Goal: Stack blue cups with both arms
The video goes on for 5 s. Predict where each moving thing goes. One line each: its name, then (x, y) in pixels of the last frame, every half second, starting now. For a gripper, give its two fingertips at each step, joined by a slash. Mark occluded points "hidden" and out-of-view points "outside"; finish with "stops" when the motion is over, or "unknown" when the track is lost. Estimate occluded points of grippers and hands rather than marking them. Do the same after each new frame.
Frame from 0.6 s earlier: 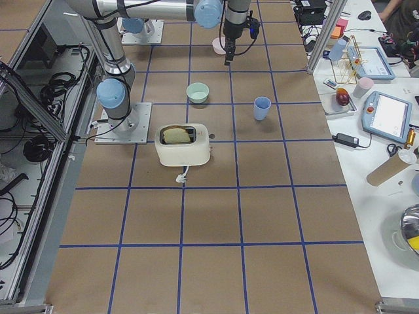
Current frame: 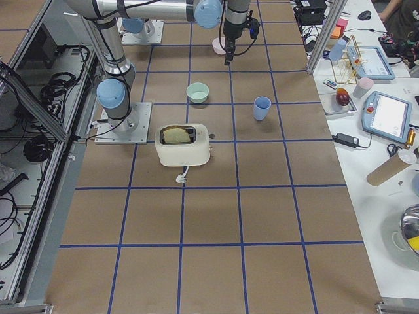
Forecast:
blue cup: (262, 109) (262, 109) (262, 109) (262, 109) (262, 109) (262, 109) (259, 105) (255, 98) (251, 91) (242, 74) (231, 53)
blue cup: hidden hidden hidden hidden hidden (251, 20) (243, 29) (230, 44) (217, 59) (213, 63) (213, 63)
right gripper: (227, 65)/(228, 62) (236, 72)/(237, 69) (245, 79)/(245, 76) (253, 87)/(253, 84) (257, 100)/(258, 97) (261, 114)/(262, 110) (261, 114)/(261, 110) (256, 105)/(257, 101) (252, 96)/(253, 92) (243, 78)/(244, 74) (232, 57)/(232, 53)
left gripper: outside outside outside outside outside (250, 21)/(250, 17) (243, 30)/(243, 26) (230, 45)/(230, 41) (217, 60)/(217, 56) outside outside

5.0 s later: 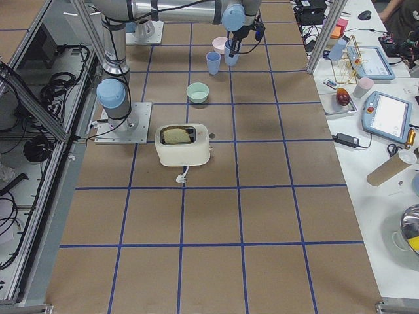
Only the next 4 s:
blue cup: (231, 53) (223, 51) (214, 48) (212, 51) (213, 55) stops
right gripper: (232, 57)/(232, 53) (223, 54)/(224, 50) (213, 51)/(215, 47) (214, 51)/(215, 48) (219, 53)/(220, 49) (224, 55)/(225, 52) (229, 60)/(230, 56) (228, 61)/(229, 58) (225, 62)/(226, 59)

